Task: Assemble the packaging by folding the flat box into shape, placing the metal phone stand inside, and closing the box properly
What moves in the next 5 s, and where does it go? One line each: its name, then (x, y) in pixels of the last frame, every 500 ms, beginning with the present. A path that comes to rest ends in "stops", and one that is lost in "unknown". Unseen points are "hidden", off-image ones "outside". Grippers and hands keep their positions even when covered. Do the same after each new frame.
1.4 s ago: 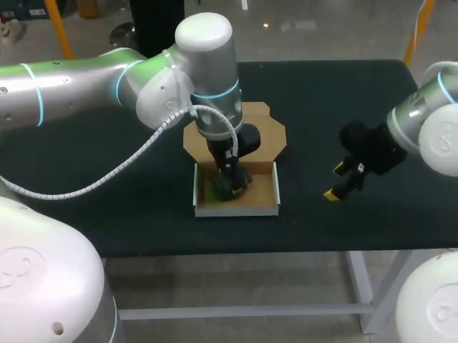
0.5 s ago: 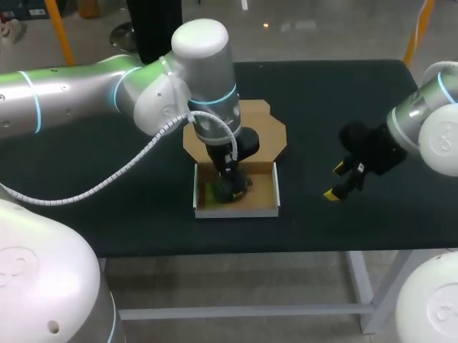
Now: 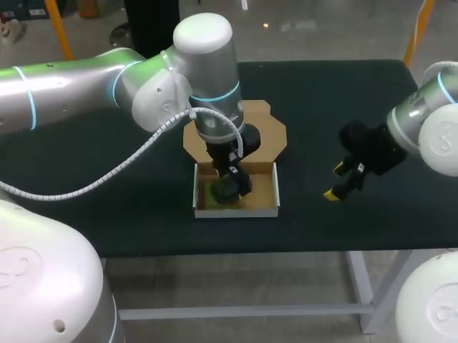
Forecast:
cardboard packaging box: (235, 161) (235, 161) (235, 161) (235, 161) (235, 161) (235, 161) (235, 161) (235, 166) stops
dark metal phone stand: (229, 189) (229, 190) (230, 190) (230, 190) (230, 190) (230, 190) (230, 190) (229, 197) stops
robot's left gripper: (232, 183) (232, 177) (235, 179) (242, 184) (237, 192) (238, 199) (241, 207) (241, 214) (241, 218) (242, 196) (212, 182)

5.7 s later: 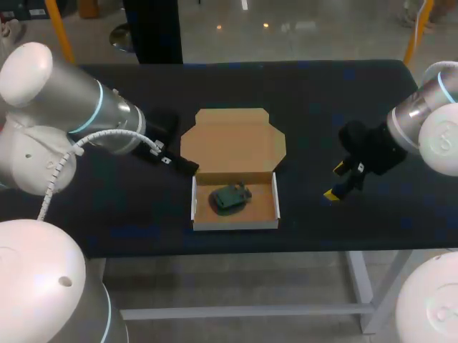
robot's left gripper: (182, 163) (179, 163) (174, 157) (168, 147) (174, 145) (183, 141) (190, 145) (195, 145) (197, 141) (198, 140) (201, 140)
robot's right gripper: (336, 182) (336, 182) (335, 179) (329, 167) (321, 157) (314, 146) (310, 138) (304, 134) (301, 132) stops

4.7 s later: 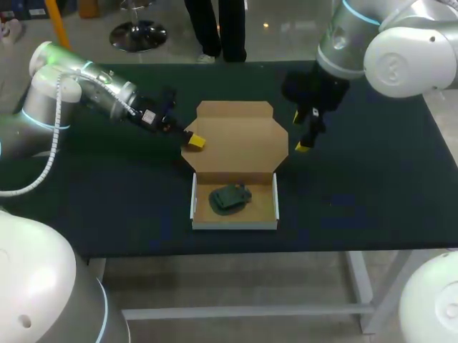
robot's left gripper: (199, 140) (200, 139) (200, 139) (200, 140) (200, 141) (198, 143) (197, 143) (194, 147) stops
robot's right gripper: (300, 132) (298, 131) (296, 130) (295, 129) (296, 127) (297, 122) (295, 118) (291, 113) (283, 106) (260, 81) (238, 90)

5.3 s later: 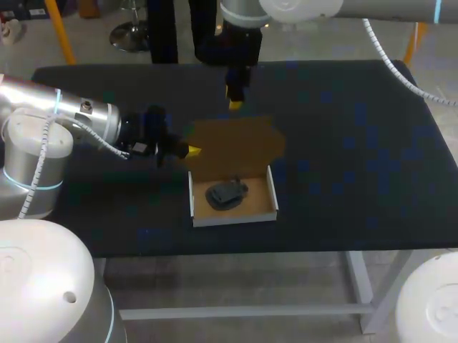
robot's right gripper: (233, 98) (233, 107) (234, 114) (234, 123) (234, 127) (232, 128) (231, 130) (229, 130) (232, 118) (248, 106) (245, 107)

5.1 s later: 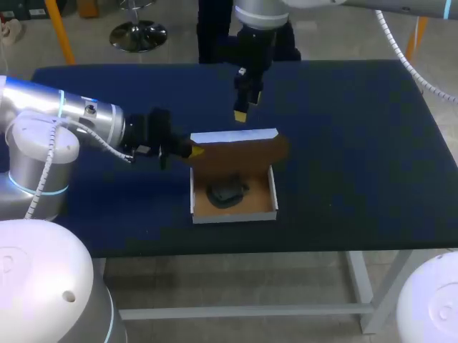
cardboard packaging box: (234, 177) (234, 180) (234, 184) (234, 186) (234, 188) stops
robot's left gripper: (197, 148) (197, 154) (197, 160) (197, 160) (195, 167) (196, 170) (197, 171) (197, 174) stops
robot's right gripper: (248, 107) (258, 108) (264, 111) (265, 114) (272, 127) (278, 136) (277, 140) (275, 156) (279, 164) (278, 171) (278, 175)

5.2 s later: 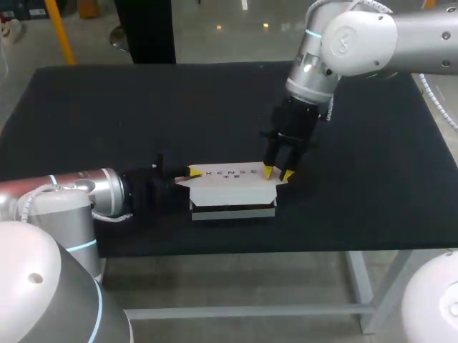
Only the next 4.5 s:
robot's left gripper: (196, 177) (188, 180) (168, 184) (157, 177) (163, 176) (173, 153) (178, 149) (184, 141) (183, 145) (181, 150)

